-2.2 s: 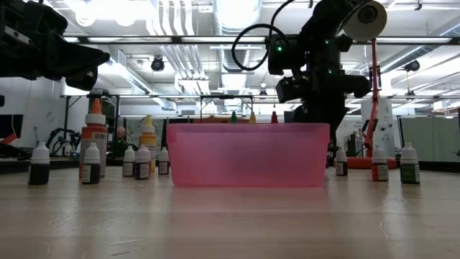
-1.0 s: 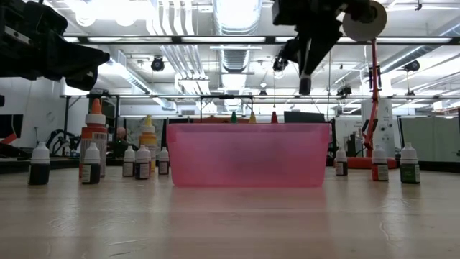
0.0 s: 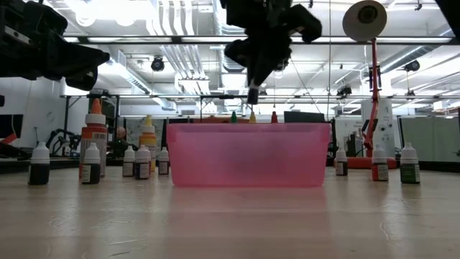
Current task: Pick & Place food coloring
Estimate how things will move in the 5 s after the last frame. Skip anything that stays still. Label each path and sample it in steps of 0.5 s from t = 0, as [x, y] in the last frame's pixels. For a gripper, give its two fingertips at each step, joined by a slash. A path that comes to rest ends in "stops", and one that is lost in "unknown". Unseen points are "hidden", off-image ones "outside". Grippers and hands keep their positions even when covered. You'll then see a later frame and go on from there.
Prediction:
small dark food coloring bottle: [254, 92] [245, 109] [239, 123] hidden hidden hidden hidden hidden hidden hidden hidden
robot's right gripper: [256, 83]/[253, 84] [238, 99]/[233, 99] [242, 119]/[236, 119] [242, 129]/[237, 129] [247, 141]/[242, 140] [248, 148]/[243, 147] [248, 149]/[242, 149] [248, 154]/[242, 153] [243, 153]/[238, 153] [245, 153]/[237, 152] [247, 153]/[235, 152]

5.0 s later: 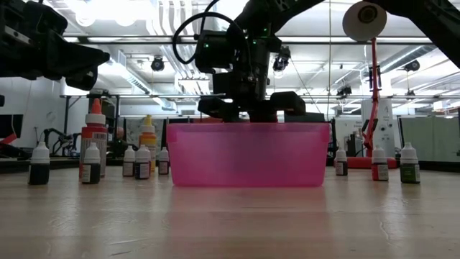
robot's right gripper: [247, 153]/[235, 152] [239, 136]/[228, 135] [240, 103]/[233, 105] [281, 104]/[271, 107] [332, 102]/[323, 105] [349, 98]/[349, 98] [349, 105]/[349, 105] [352, 113]/[352, 113] [336, 112]/[336, 112] [335, 129]/[327, 129] [343, 136]/[323, 137]

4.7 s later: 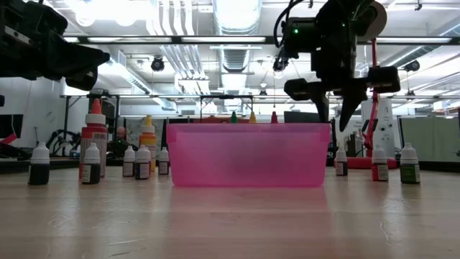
small white-labeled food coloring bottle: [341, 162] [341, 162] [341, 162] [341, 162] [342, 162] [343, 162] [344, 155] [338, 134] [301, 94] [285, 99] [269, 109]
robot's right gripper: [338, 130]/[325, 130] [344, 139]/[324, 140] [351, 151]/[330, 152] [348, 157]/[328, 157] [346, 159]/[329, 159] [346, 160]/[335, 160] [345, 161]/[338, 161] [341, 130]/[335, 131] [303, 91]/[297, 92] [288, 98]/[282, 98] [272, 104]/[266, 104]

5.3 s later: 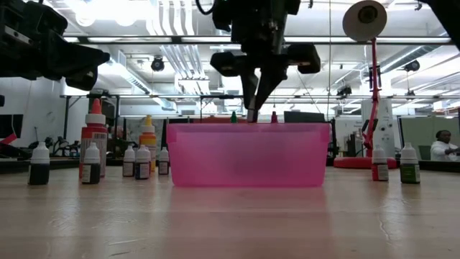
small white-labeled food coloring bottle: [253, 111] [266, 129] hidden hidden hidden hidden hidden hidden hidden hidden hidden
robot's right gripper: [255, 106]/[249, 106] [267, 124]/[261, 124] [266, 137]/[260, 136] [263, 147]/[256, 147] [267, 149]/[260, 149] [271, 153]/[265, 153] [266, 146]/[260, 146] [268, 142]/[261, 142] [278, 153]/[271, 153] [278, 153]/[269, 153] [276, 153]/[266, 153]

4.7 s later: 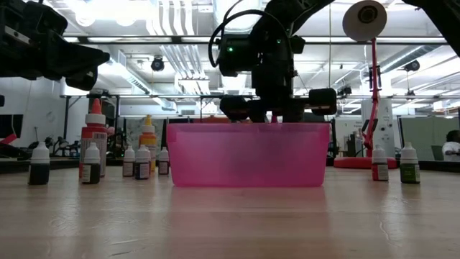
robot's right gripper: [278, 153]/[268, 153] [277, 153]/[266, 153] [277, 152]/[266, 152] [278, 147]/[263, 147] [272, 109]/[260, 111] [312, 88]/[298, 94] [367, 95]/[350, 101] [380, 116]/[362, 122] [370, 119]/[357, 126] [374, 135]/[362, 142] [382, 151]/[369, 156]

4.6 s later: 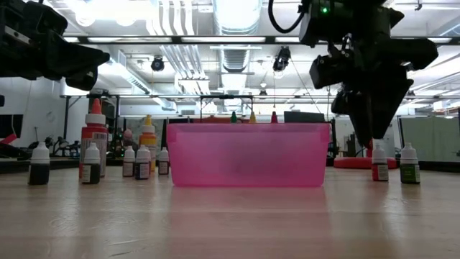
small red food coloring bottle: [379, 163] [379, 163] [379, 163] [377, 163] [377, 162] [355, 131] [325, 96] [295, 94] [268, 96] [251, 117] [249, 128]
robot's right gripper: [375, 138]/[363, 145] [385, 154]/[371, 159] [381, 159]/[368, 164] [380, 163]/[372, 165] [376, 163]/[372, 164] [357, 126]/[353, 129] [328, 96]/[324, 99] [298, 92]/[294, 94] [271, 96]/[268, 98] [253, 114]/[250, 116] [249, 125]/[247, 127]

